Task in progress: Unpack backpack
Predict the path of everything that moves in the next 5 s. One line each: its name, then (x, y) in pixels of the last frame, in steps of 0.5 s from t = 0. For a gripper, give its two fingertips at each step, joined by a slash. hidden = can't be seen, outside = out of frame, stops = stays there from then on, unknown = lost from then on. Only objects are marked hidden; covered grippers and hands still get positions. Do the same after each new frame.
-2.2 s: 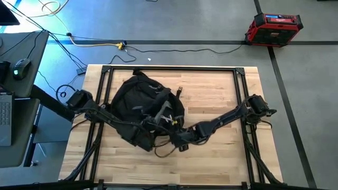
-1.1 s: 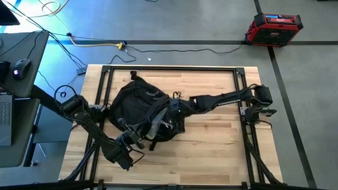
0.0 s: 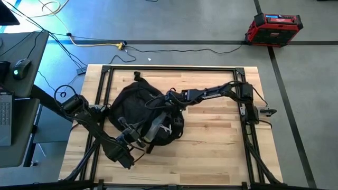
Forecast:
black power bank with white cable: (165, 129) (161, 135) (160, 138) (160, 139) (163, 131) (181, 108) (197, 84) (190, 81) (188, 80) (189, 81) (189, 83)
robot's right gripper: (170, 126)/(168, 117) (165, 136)/(163, 127) (165, 140)/(163, 132) (166, 140)/(166, 140) (166, 135)/(166, 135) (198, 104)/(199, 103) (199, 87)/(199, 87) (190, 88)/(190, 88) (185, 84)/(189, 84) (194, 88)/(200, 86) (188, 90)/(191, 89)

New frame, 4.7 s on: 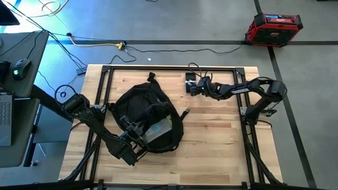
black backpack: (147, 118) (147, 118) (147, 118) (147, 118) (147, 118) (148, 118) (147, 117) (145, 115) (142, 107) stops
black power bank with white cable: (191, 82) (187, 84) (184, 85) stops
robot's right gripper: (194, 88)/(199, 87) (186, 89)/(189, 88) (191, 105)/(192, 103) (184, 127)/(183, 122) (164, 135)/(164, 130) (166, 148)/(164, 142) (161, 137)/(159, 130) (161, 133)/(159, 127) (159, 123)/(158, 118) (160, 117)/(160, 117) (161, 131)/(161, 131)

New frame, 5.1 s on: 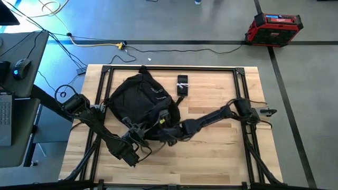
black backpack: (143, 107) (145, 108) (146, 108) (145, 109) (153, 115) (156, 118) (156, 117) (153, 115) (152, 113) (150, 111) (152, 115)
clear stationery pouch with green edge: hidden hidden hidden hidden (161, 127) (160, 126) (159, 126) (157, 125) (156, 123) (156, 121) (156, 125)
robot's right gripper: (161, 127)/(161, 127) (160, 121)/(159, 113) (163, 123)/(161, 114) (162, 115)/(162, 114) (166, 122)/(166, 122) (173, 134)/(173, 134) (169, 136)/(168, 132) (166, 133)/(165, 125) (170, 129)/(170, 120) (171, 124)/(170, 119) (168, 126)/(168, 126)

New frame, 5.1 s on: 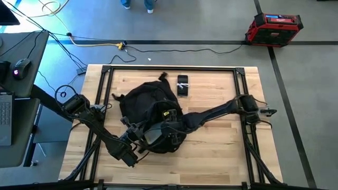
black backpack: (153, 116) (157, 122) (161, 128) (162, 129) (156, 125) (151, 122) (152, 123) (159, 126) (158, 132) (152, 131) (143, 120)
clear stationery pouch with green edge: (156, 126) (157, 131) (159, 136) (164, 151) (179, 140) (194, 97) (206, 93) (209, 94) stops
robot's left gripper: (146, 120)/(146, 120) (146, 120)/(146, 120) (148, 122)/(148, 122) (148, 121)/(148, 121) (139, 113)/(139, 113) (131, 109)/(131, 109) (133, 112)/(133, 112) (139, 116)/(139, 116) (146, 123)/(146, 123) (136, 136)/(136, 136) (133, 125)/(133, 125)
robot's right gripper: (166, 127)/(166, 127) (172, 137)/(172, 137) (155, 139)/(155, 139) (165, 156)/(165, 156) (189, 136)/(189, 136) (204, 89)/(204, 89) (207, 101)/(207, 101) (213, 108)/(214, 104) (199, 113)/(201, 109) (185, 130)/(186, 125) (169, 119)/(170, 115)

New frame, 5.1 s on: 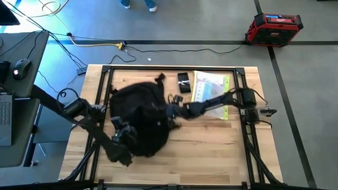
black backpack: (141, 117) (135, 104) (137, 103) (142, 104) (142, 102) (137, 100) stops
robot's left gripper: (131, 120)/(131, 120) (118, 101)/(120, 102) (120, 101)/(125, 105) (137, 111)/(140, 117) (149, 127)/(152, 133) (149, 126)/(152, 133) (149, 131)/(151, 137) (149, 139)/(149, 146) (149, 139)/(149, 146) (149, 139)/(149, 146) (151, 134)/(152, 141)
robot's right gripper: (166, 110)/(167, 106) (169, 100)/(170, 96) (187, 115)/(188, 111) (197, 126)/(199, 121) (167, 124)/(168, 119) (148, 113)/(148, 109) (161, 119)/(160, 115) (178, 121)/(177, 116) (187, 122)/(187, 116) (207, 127)/(208, 122) (196, 122)/(197, 117)

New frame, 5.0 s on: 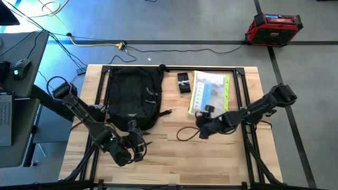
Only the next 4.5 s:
robot's left gripper: (151, 134)/(152, 141) (160, 113)/(162, 119) (167, 119)/(169, 125) (165, 114)/(167, 120) stops
robot's right gripper: (196, 122)/(197, 117) (189, 117)/(190, 110) (190, 113)/(192, 106) (192, 112)/(193, 110) (187, 131)/(187, 131) (188, 134)/(188, 134) (188, 126)/(189, 123) (191, 123)/(192, 115) (199, 114)/(200, 107) (204, 110)/(204, 110)

